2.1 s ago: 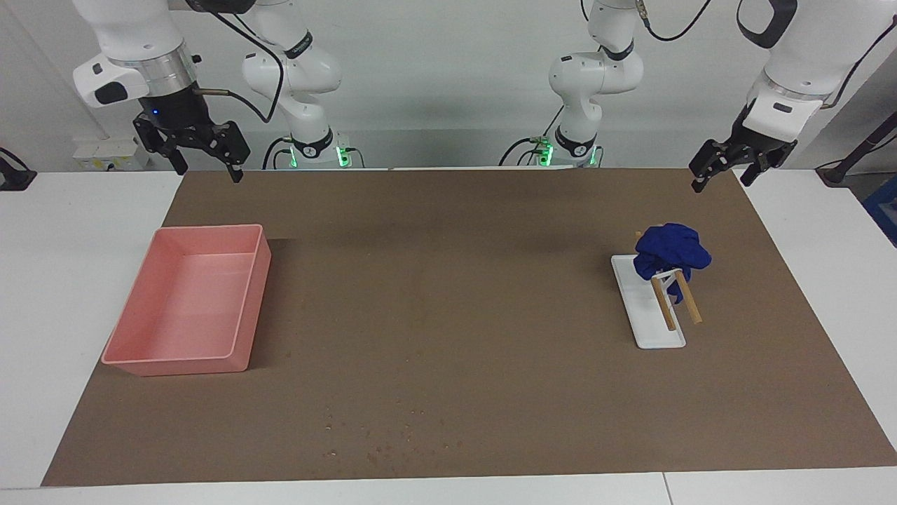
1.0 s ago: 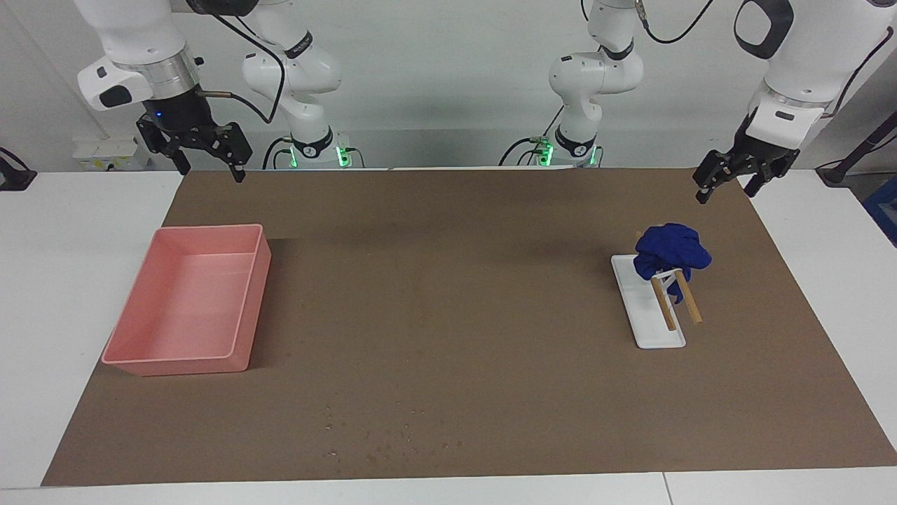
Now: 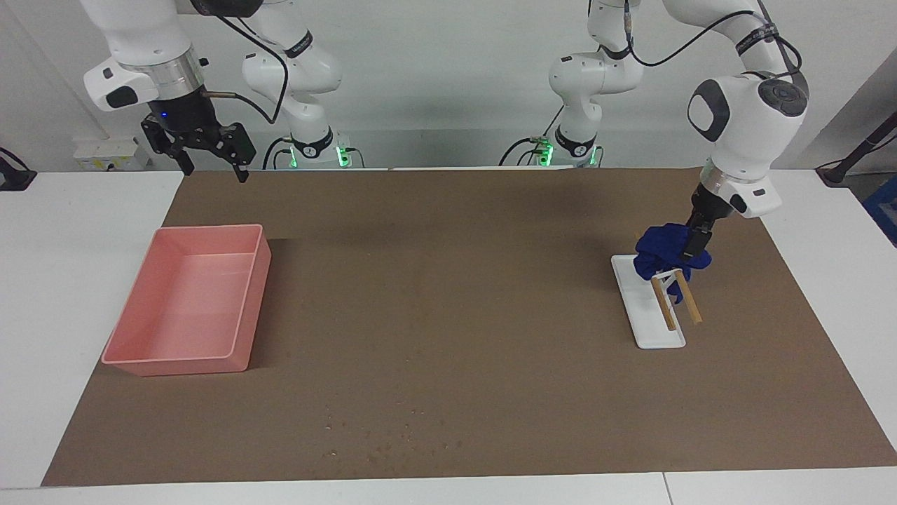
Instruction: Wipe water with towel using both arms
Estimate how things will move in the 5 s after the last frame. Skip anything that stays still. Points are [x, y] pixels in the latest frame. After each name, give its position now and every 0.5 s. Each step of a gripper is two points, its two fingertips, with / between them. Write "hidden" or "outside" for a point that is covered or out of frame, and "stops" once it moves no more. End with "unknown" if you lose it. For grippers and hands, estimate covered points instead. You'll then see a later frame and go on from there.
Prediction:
blue towel: [671, 254] [670, 254] [662, 251] [621, 239] [531, 220] [447, 204] [415, 191] [399, 187] [402, 192] [389, 199] [358, 238]
robot's left gripper: [686, 258]/[692, 229] [682, 262]/[685, 239] [677, 250]/[678, 243] [633, 230]/[633, 223] [546, 212]/[544, 205] [457, 190]/[453, 184] [430, 173]/[424, 167] [406, 158]/[401, 153] [410, 162]/[404, 157] [428, 170]/[410, 155] [520, 202]/[503, 178]
robot's right gripper: [192, 172]/[243, 179] [193, 171]/[244, 177] [190, 170]/[241, 176] [186, 176]/[238, 184] [271, 166]/[306, 181] [362, 156]/[380, 180] [381, 162]/[395, 188] [394, 176]/[407, 200] [403, 188]/[406, 192] [398, 191]/[400, 195] [354, 237]/[356, 240]

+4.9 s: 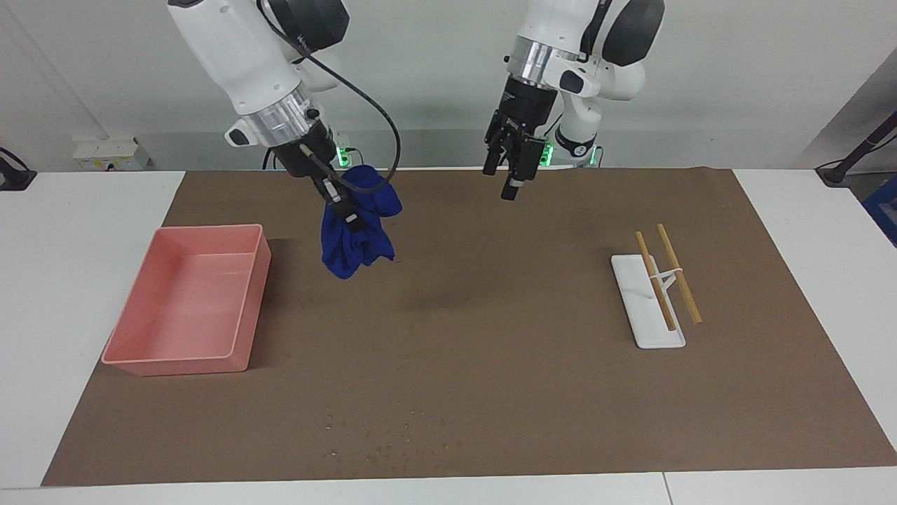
blue towel: [359, 223] [357, 327] [376, 397] [395, 398] [404, 352] [425, 282] [428, 245] [427, 219] [411, 241] [361, 266] [278, 231]
robot's left gripper: [508, 199]/[488, 176] [575, 209]/[580, 183] [634, 201]/[664, 182] [662, 196]/[703, 187] [661, 205]/[703, 200] stops
robot's right gripper: [358, 225]/[360, 228] [356, 333]/[358, 337] [380, 406]/[383, 409] [401, 391]/[403, 394] [406, 343]/[408, 346] [425, 275]/[427, 278] [430, 236]/[432, 239] [426, 207]/[429, 210] [403, 225]/[407, 227] [349, 253]/[353, 254] [267, 225]/[271, 226]

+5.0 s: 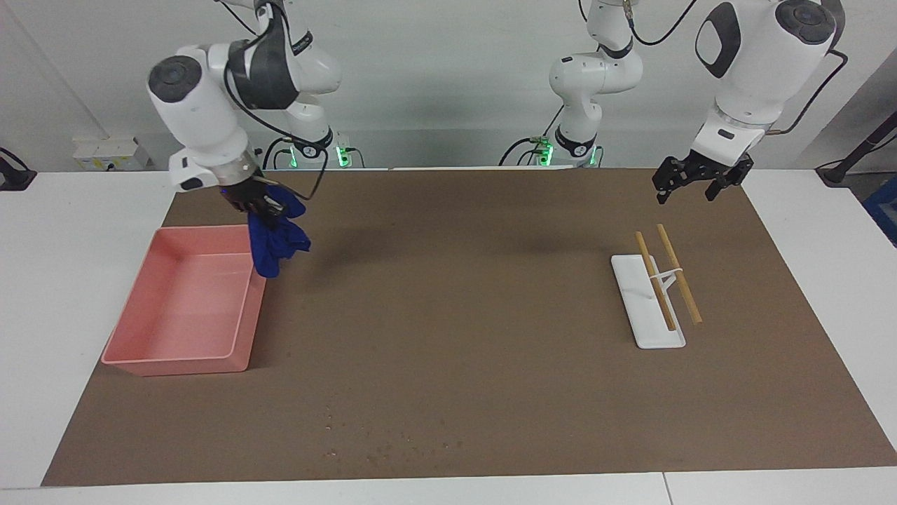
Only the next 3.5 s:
blue towel: [278, 231] [188, 248] [207, 283] [214, 292] stops
robot's right gripper: [267, 225]/[271, 226] [174, 239]/[178, 241] [196, 277]/[202, 280] [168, 260]/[200, 274] [207, 227]/[253, 231] [214, 185]/[267, 188] [207, 182]/[258, 187] [209, 185]/[259, 189]

